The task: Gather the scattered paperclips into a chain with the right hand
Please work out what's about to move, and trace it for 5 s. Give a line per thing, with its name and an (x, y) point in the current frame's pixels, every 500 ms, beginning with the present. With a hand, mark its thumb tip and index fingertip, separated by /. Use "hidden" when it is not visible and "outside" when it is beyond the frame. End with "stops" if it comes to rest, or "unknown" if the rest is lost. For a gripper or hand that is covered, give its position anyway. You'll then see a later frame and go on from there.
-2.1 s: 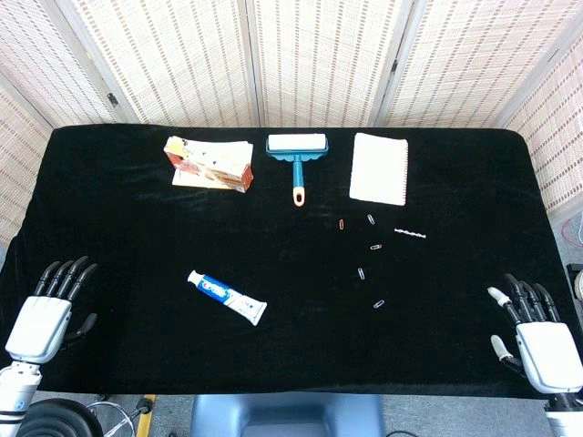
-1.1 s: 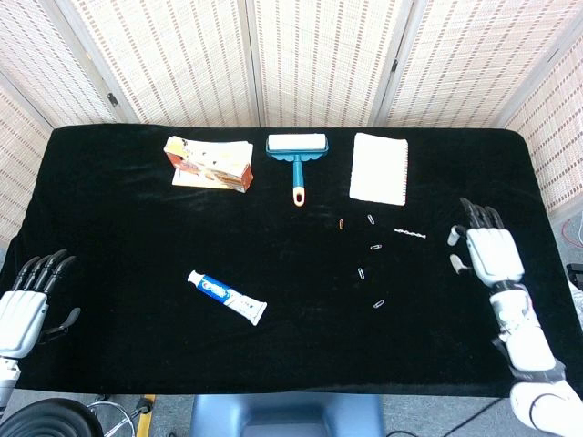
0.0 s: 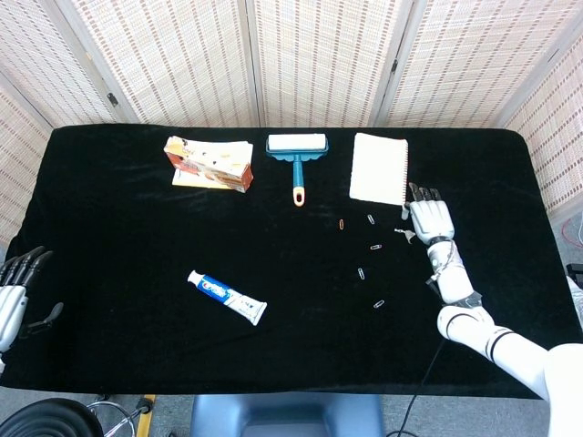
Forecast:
twisted silver magnetic rod: (410, 233) (410, 233) (410, 233) (410, 233) (410, 233) (411, 230) (410, 223) (394, 219) (375, 215) (365, 217) (357, 217)
silver paperclip: (371, 219) (371, 219) (371, 219) (371, 219) (371, 219) (371, 219) (371, 219) (371, 219) (369, 219) (366, 219) (358, 219)
left robot hand: (61, 305)/(51, 252) (57, 304)/(47, 252) (55, 303)/(44, 250) (54, 302)/(44, 249) (54, 302)/(43, 249) (54, 302)/(43, 249) (55, 302)/(44, 249) (53, 303)/(42, 250) (48, 303)/(36, 251) (45, 303)/(31, 251) (44, 303)/(30, 251)
right robot hand: (406, 233)/(404, 218) (404, 237)/(401, 223) (401, 237)/(398, 225) (402, 236)/(400, 227) (401, 235)/(400, 228) (401, 232)/(401, 225) (400, 224)/(399, 217) (385, 219)/(383, 213) (366, 215)/(364, 209) (357, 216)/(355, 210) (349, 215)/(347, 210)

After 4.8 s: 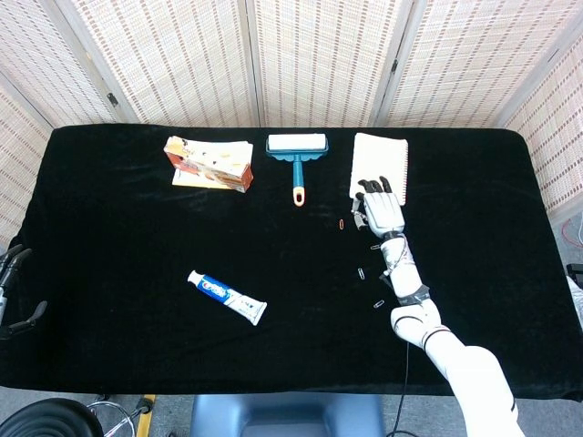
twisted silver magnetic rod: (364, 217) (343, 217) (339, 219) (342, 219) (357, 225) (375, 240) (375, 246) (373, 243) (368, 255) (364, 269) (363, 276)
silver paperclip: (365, 219) (343, 218) (341, 220) (343, 220) (357, 225) (376, 239) (376, 246) (374, 244) (369, 254) (364, 268) (363, 274)
orange paperclip: (342, 224) (342, 224) (341, 223) (344, 222) (358, 227) (377, 240) (377, 248) (375, 246) (369, 255) (365, 269) (363, 275)
silver paperclip: (375, 247) hidden hidden hidden hidden (375, 247) (375, 247) (374, 245) (369, 254) (364, 268) (363, 274)
left robot hand: (45, 302)/(30, 250) (44, 303)/(29, 251) (42, 304)/(27, 251) (42, 304)/(27, 252) (46, 305)/(32, 253) (52, 306)/(40, 253) stops
right robot hand: (356, 216)/(354, 210) (334, 214)/(332, 208) (332, 217)/(329, 211) (334, 217)/(332, 211) (349, 222)/(347, 216) (368, 237)/(366, 230) (369, 244)/(367, 238) (366, 241)/(364, 235) (363, 252)/(361, 245) (359, 267)/(356, 260) (357, 273)/(353, 267)

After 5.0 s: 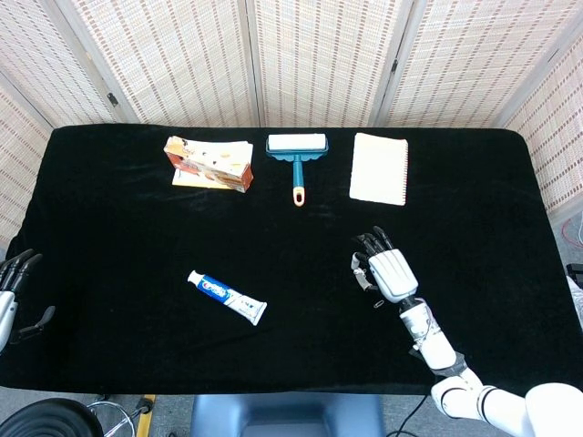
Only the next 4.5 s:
twisted silver magnetic rod: (363, 276) (367, 278) (371, 278) (374, 274) (395, 276) (441, 288) (467, 299) (465, 303) stops
silver paperclip: (363, 274) (367, 276) (370, 275) (372, 271) (390, 273) (434, 286) (461, 298) (461, 309) (462, 316) (462, 316)
orange paperclip: (363, 275) (367, 277) (370, 276) (372, 272) (390, 274) (434, 286) (461, 299) (466, 314) (467, 320) (467, 320)
silver paperclip: (363, 274) (367, 276) (369, 275) (370, 272) (389, 274) (433, 287) (460, 300) (463, 314) (465, 321) (465, 321)
silver paperclip: (361, 273) (364, 276) (367, 275) (368, 271) (387, 272) (432, 285) (458, 297) (466, 315) (467, 322) (467, 322)
left robot hand: (52, 308)/(41, 255) (53, 308)/(42, 255) (53, 308)/(42, 255) (55, 308)/(44, 255) (58, 309)/(48, 256) (67, 310)/(59, 259) (68, 310)/(61, 259) (66, 310)/(59, 259) (66, 310)/(58, 259) (76, 315)/(73, 264)
right robot hand: (357, 273)/(353, 267) (362, 276)/(359, 269) (365, 276)/(363, 269) (370, 271)/(367, 265) (392, 274)/(388, 266) (439, 287)/(438, 278) (466, 299)/(465, 290) (474, 310)/(474, 274) (481, 316)/(484, 265) (488, 324)/(490, 269)

